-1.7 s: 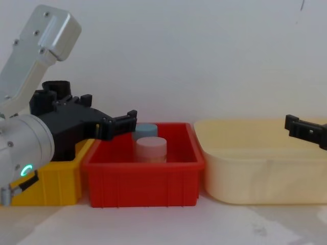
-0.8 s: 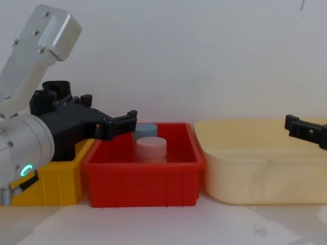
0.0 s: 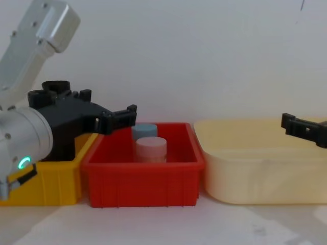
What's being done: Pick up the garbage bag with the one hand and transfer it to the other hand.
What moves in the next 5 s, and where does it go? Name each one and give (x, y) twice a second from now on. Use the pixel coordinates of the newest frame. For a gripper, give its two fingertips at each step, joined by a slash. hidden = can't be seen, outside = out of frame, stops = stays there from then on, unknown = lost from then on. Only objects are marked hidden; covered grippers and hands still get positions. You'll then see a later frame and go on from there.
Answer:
robot's left gripper: (93, 94)/(136, 110) (46, 63)/(92, 78) outside/(22, 77) outside/(9, 91) outside/(34, 103) (17, 101)/(56, 111) (26, 103)/(64, 113) (37, 103)/(74, 112) (41, 103)/(78, 112) stops
robot's right gripper: (285, 119)/outside (252, 83)/(296, 78) (193, 61)/(235, 57) (152, 70)/(193, 64) (136, 81)/(176, 72) (131, 95)/(169, 85) (133, 111)/(170, 100) (132, 119)/(169, 108) (129, 132)/(164, 120) (132, 147)/(166, 134) (137, 152)/(170, 139)

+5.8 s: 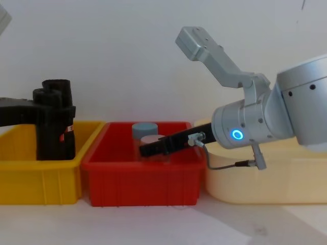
black garbage bag roll: (51, 138) (51, 139) (51, 138) (53, 137) (55, 104) (70, 59) (130, 46) (191, 32) (222, 27) (232, 25) (235, 24)
toothpick jar with pink lid: (155, 163) (156, 163) (156, 162) (156, 161) (151, 126) (179, 70) (225, 86) (270, 102) (283, 139) (279, 147) (279, 147)
robot's left gripper: (48, 104)/(75, 111) (52, 105)/(70, 110) (53, 105)/(68, 109) (57, 103)/(70, 106) (58, 70)/(71, 74) (72, 23)/(85, 27) (130, 1)/(142, 3) outside outside outside outside
robot's right gripper: (142, 152)/(167, 142) (144, 151)/(166, 143) (144, 151)/(166, 143) (144, 149)/(166, 141) (139, 112)/(161, 104) (168, 59)/(190, 51) (227, 59)/(250, 49) (263, 81)/(286, 71) (266, 90)/(300, 75) (252, 78)/(286, 65) (230, 51)/(264, 44)

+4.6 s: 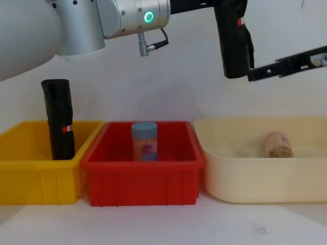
black garbage bag roll: (233, 25) (235, 24) (236, 24) (235, 25) (233, 25) (230, 25) (229, 26) (240, 26) (282, 41) (322, 84) (322, 120)
robot's right gripper: (248, 74)/(282, 63) (230, 49)/(264, 42) (224, 45)/(259, 38) (211, 43)/(245, 36) (211, 41)/(234, 36) (211, 40)/(231, 36) (211, 40)/(230, 36) (217, 40)/(237, 35) (263, 42)/(284, 37) (310, 54)/outside (324, 59)/outside

